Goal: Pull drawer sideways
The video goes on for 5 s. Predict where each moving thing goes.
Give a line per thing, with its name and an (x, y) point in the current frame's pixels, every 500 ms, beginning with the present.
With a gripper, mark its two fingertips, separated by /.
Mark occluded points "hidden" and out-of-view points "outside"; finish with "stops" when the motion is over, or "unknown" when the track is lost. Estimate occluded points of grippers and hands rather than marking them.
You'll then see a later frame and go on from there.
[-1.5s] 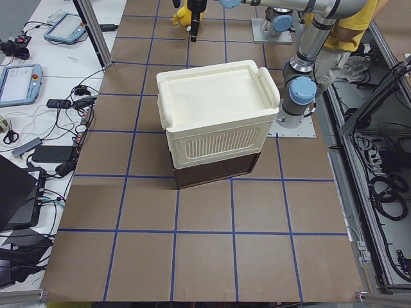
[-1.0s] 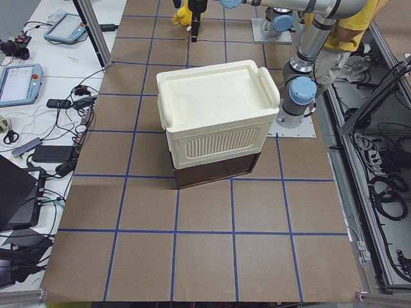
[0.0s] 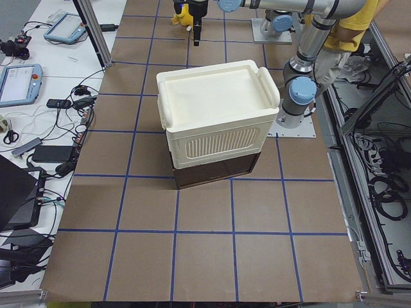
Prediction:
black robot gripper: (196, 46)/(196, 40) (200, 56)/(201, 51) (204, 67)/(205, 62) (205, 78)/(208, 74) (203, 90)/(209, 87) (202, 100)/(209, 98) (201, 106)/(209, 105) (201, 109)/(209, 108) (201, 112)/(209, 111) stops

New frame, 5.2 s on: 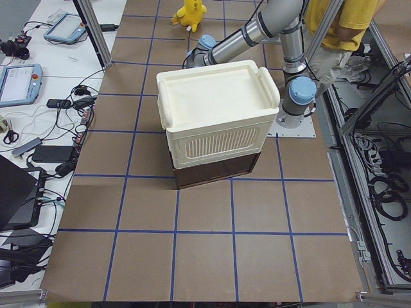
black robot gripper: (203, 113)/(207, 112) (203, 112)/(206, 111) (204, 111)/(206, 110) (204, 111)/(206, 110) (204, 109)/(206, 108) (204, 107)/(206, 106) (204, 105)/(206, 104) (204, 103)/(206, 102) (203, 101)/(206, 100) stops

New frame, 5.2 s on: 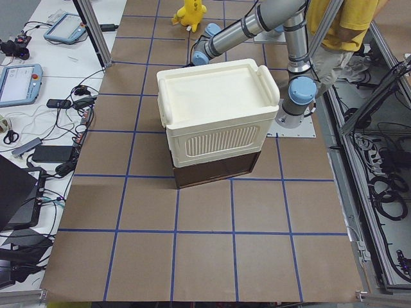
black robot gripper: (203, 98)/(205, 97) (203, 97)/(205, 96) (202, 96)/(205, 95) (202, 95)/(204, 94) (201, 95)/(205, 94) (200, 94)/(205, 93) (198, 94)/(205, 92) (197, 80)/(204, 78) (198, 72)/(202, 70) (198, 67)/(200, 65) (197, 57)/(199, 53)

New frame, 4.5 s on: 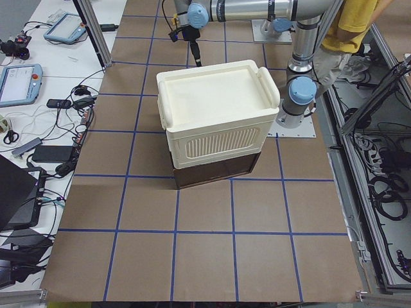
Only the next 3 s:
black robot gripper: (198, 67)/(200, 65) (197, 57)/(199, 52) (195, 46)/(197, 40) stops

